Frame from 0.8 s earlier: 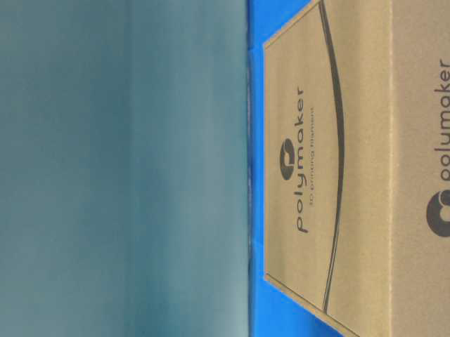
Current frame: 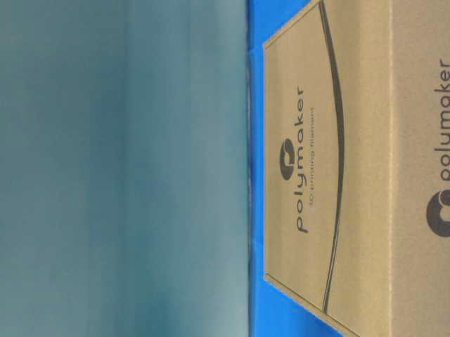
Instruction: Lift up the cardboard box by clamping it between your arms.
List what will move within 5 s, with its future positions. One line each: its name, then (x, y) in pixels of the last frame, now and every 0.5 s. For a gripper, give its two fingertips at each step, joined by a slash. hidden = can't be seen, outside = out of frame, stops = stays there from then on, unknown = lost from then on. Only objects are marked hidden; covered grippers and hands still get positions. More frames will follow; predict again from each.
brown Polymaker cardboard box: (367, 166) (367, 166) (367, 166) (367, 166) (367, 166) (335, 167) (178, 165) (11, 161) hidden (4, 156) (39, 159)
left gripper: outside outside outside (336, 308)/(357, 323) (336, 306)/(357, 322) (289, 309)/(306, 326) outside outside outside outside outside
right gripper: outside outside outside (337, 17)/(357, 0) (337, 18)/(357, 1) (297, 20)/(315, 2) outside outside outside outside outside

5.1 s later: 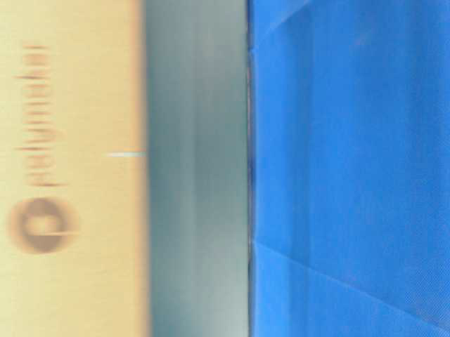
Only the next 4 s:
brown Polymaker cardboard box: (46, 160) (218, 171) (318, 171) (351, 168) (364, 167) (367, 165) stops
left gripper: outside (240, 323)/(257, 336) (284, 314)/(302, 330) (322, 308)/(343, 325) (333, 304)/(354, 322) (335, 304)/(356, 321) (336, 310)/(359, 330) outside outside
right gripper: outside (235, 25)/(249, 6) (272, 20)/(287, 2) (309, 18)/(327, 0) (329, 16)/(349, 0) (336, 15)/(356, 0) (336, 8)/(356, 0) outside outside

